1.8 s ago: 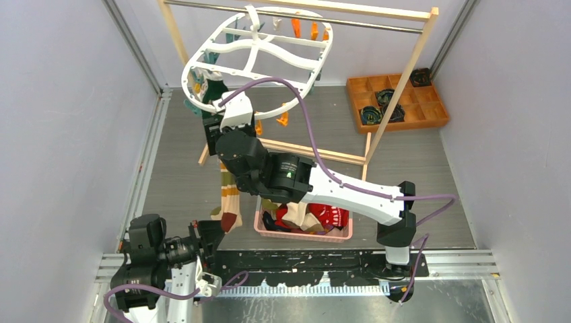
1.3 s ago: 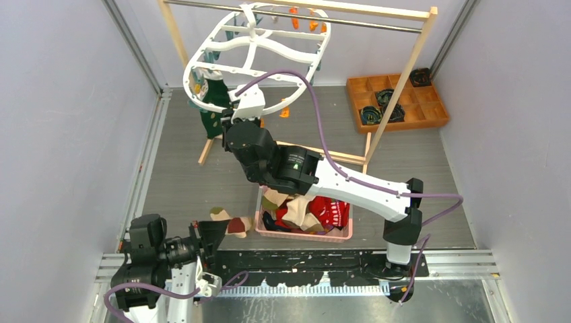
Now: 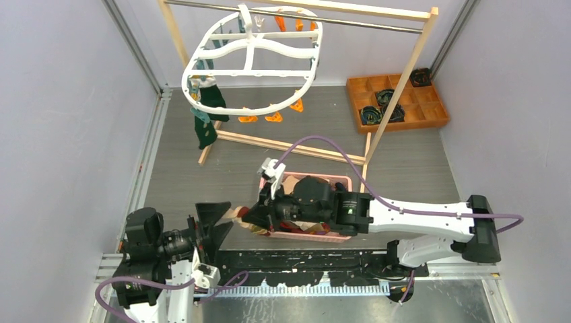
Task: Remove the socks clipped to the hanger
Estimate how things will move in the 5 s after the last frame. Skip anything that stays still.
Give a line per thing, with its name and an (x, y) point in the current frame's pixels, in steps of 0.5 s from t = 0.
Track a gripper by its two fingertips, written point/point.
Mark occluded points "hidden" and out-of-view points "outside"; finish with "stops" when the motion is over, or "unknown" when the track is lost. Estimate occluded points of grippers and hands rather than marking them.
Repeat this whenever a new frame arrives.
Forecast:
striped tan sock: (249, 220) (290, 186) (317, 186) (326, 192) (327, 192) (327, 191) (326, 187) (320, 187) (316, 191) (320, 194) (324, 196)
green sock with yellow dots: (203, 120) (210, 112) (205, 105) (206, 94) (203, 89) (205, 89) stops
green sock with yellow dots: (212, 100) (212, 96) (216, 92) (220, 85) stops
left gripper: (231, 203)/(234, 222) (204, 158)/(227, 187) (199, 154)/(222, 161) (193, 140)/(218, 150) (190, 137)/(215, 147) (189, 135)/(215, 146) (189, 134)/(215, 145) (188, 134)/(214, 145) (187, 132)/(214, 144) (186, 129)/(213, 142) (178, 124)/(205, 140)
right gripper: (242, 219)/(244, 214) (301, 188)/(302, 183) (315, 177)/(321, 166) (312, 170)/(326, 161) (316, 171)/(332, 176) (320, 173)/(328, 175) (325, 170)/(328, 169) (322, 183)/(325, 178) (316, 198)/(319, 191) (313, 197)/(317, 189) (302, 188)/(313, 191)

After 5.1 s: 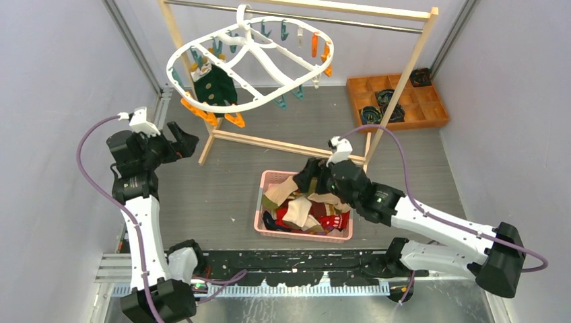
green sock with yellow dots: (209, 88) (208, 88) (208, 88) (206, 91) (213, 113) (212, 144) (225, 165) (235, 166) (235, 169) (229, 165) (226, 163)
green sock with yellow dots: (224, 83) (223, 83) (222, 82) (224, 81) (228, 86) (217, 97) (210, 125) (229, 129) (212, 137) (218, 135) (221, 133)
left gripper: (171, 122)/(199, 138) (170, 119)/(199, 137) (170, 116)/(201, 135) (170, 114)/(201, 134) (167, 114)/(198, 135) (193, 141)/(210, 149) (211, 159)/(219, 166) (221, 175)/(225, 181) (226, 176)/(229, 180) (230, 175)/(232, 178) (231, 175)/(233, 179)
right gripper: (294, 181)/(310, 193) (236, 140)/(249, 129) (227, 106)/(236, 97) (229, 98)/(236, 93) (236, 122)/(240, 115) (221, 154)/(223, 150) (232, 174)/(234, 170) (240, 183)/(242, 179) (242, 187)/(244, 184) (240, 176)/(255, 165) (235, 164)/(252, 148)

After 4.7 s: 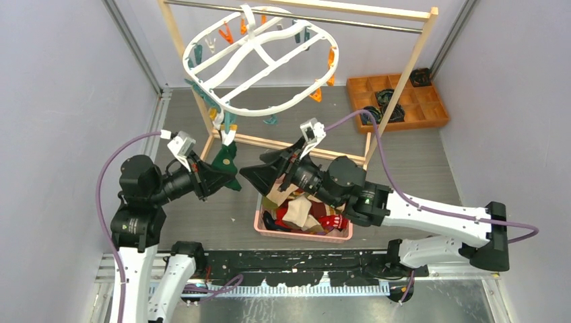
green sock with yellow dots: (226, 162) (225, 164) (225, 166) (224, 167) (222, 165) (221, 164) (221, 164) (220, 165) (221, 182) (224, 185) (228, 186)
left gripper: (232, 174)/(234, 178) (231, 177)/(232, 180) (230, 179)/(231, 183) (229, 181)/(229, 185) (228, 178)/(228, 182) (227, 178)/(227, 182) (227, 177)/(227, 181) (227, 177)/(227, 181) (227, 185)/(227, 189) (228, 187)/(228, 192) (233, 190)/(234, 195)
right gripper: (239, 171)/(260, 156) (232, 158)/(244, 141) (225, 145)/(228, 125) (218, 134)/(215, 113) (215, 132)/(213, 113) (214, 130)/(210, 113) (215, 127)/(212, 116) (219, 122)/(217, 116) (219, 121)/(218, 114) (214, 143)/(208, 122) (236, 194)/(249, 170)

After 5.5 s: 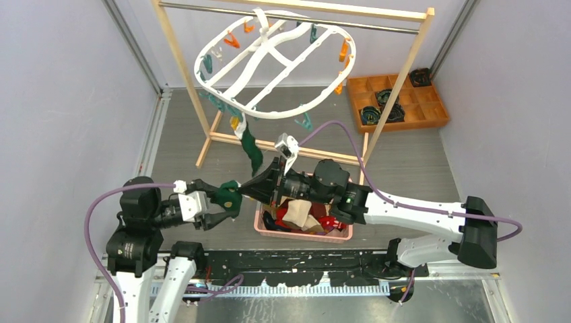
green sock with yellow dots: (229, 197) (289, 199) (291, 210) (290, 212) (294, 212) stops
green sock with yellow dots: (248, 145) (221, 137) (233, 129) (215, 123) (224, 118) (221, 113) (219, 108) (218, 116) (221, 139) (239, 155) (253, 169)
white oval clip hanger: (275, 65) (268, 66) (273, 69) (269, 66) (269, 70) (266, 69) (264, 68) (265, 69) (270, 70) (263, 67) (261, 65)
left gripper: (226, 188)/(233, 212) (230, 181)/(240, 212) (227, 174)/(241, 204) (223, 171)/(241, 195) (215, 163)/(236, 181) (211, 141)/(225, 156) (208, 120)/(214, 130) (210, 119)/(212, 126) (220, 140)/(221, 144) (236, 158)/(236, 162) (248, 170)/(248, 175)
right gripper: (238, 190)/(240, 186) (287, 182)/(288, 178) (300, 208)/(302, 200) (289, 201)/(302, 210) (287, 214)/(297, 216) (284, 212)/(299, 205) (282, 211)/(301, 193) (274, 203)/(294, 184) (261, 189)/(279, 179) (255, 183)/(258, 168) (250, 176)/(245, 156)

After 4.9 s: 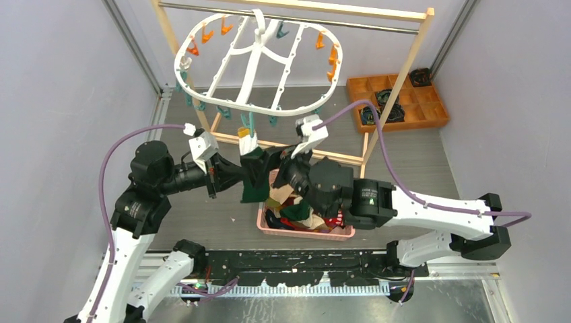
green sock with yellow dots: (252, 168) (256, 172) (253, 170) (268, 168) (265, 176) (259, 179) stops
white oval clip hanger: (259, 65) (268, 66) (264, 65) (273, 64) (263, 67) (263, 68) (271, 70) (266, 70) (263, 70) (263, 69) (258, 68)
left gripper: (247, 171)/(247, 176) (251, 166)/(252, 171) (251, 167)/(252, 173) (247, 171)/(254, 194) (250, 163)/(262, 192) (254, 174)/(259, 186) (255, 183)/(255, 187) stops
right gripper: (250, 178)/(243, 159) (249, 168)/(250, 147) (243, 150)/(251, 132) (252, 151)/(257, 143) (247, 159)/(249, 155) (244, 164)/(247, 159) (242, 163)/(262, 178) (230, 144)/(250, 164) (231, 125)/(247, 144) (237, 124)/(249, 138) (242, 120)/(246, 125)

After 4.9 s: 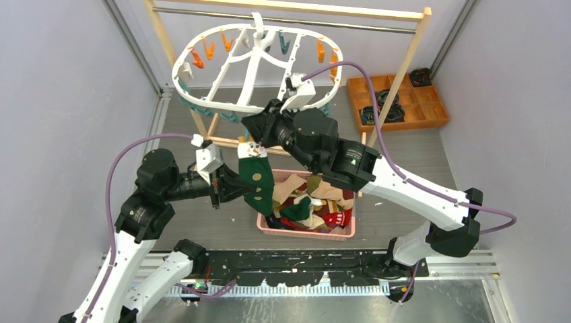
green sock with yellow dots: (256, 177) (253, 200) (251, 204) (251, 205) (282, 204) (302, 202) (304, 199) stops
left gripper: (255, 186)/(256, 189) (252, 191)/(252, 195) (250, 197)/(250, 201) (249, 196)/(249, 201) (236, 174)/(244, 189) (226, 155)/(238, 180) (217, 148)/(231, 175) (212, 146)/(226, 173) (211, 151)/(223, 175) (212, 159)/(222, 177) (214, 156)/(226, 166)
right gripper: (242, 120)/(246, 125) (243, 118)/(247, 123) (259, 169)/(277, 157) (251, 205)/(254, 198) (285, 197)/(288, 191) (310, 190)/(312, 184) (314, 181)/(321, 183) (309, 198)/(316, 203) (333, 196)/(345, 192) (371, 180)/(386, 164) (380, 171)/(391, 154)

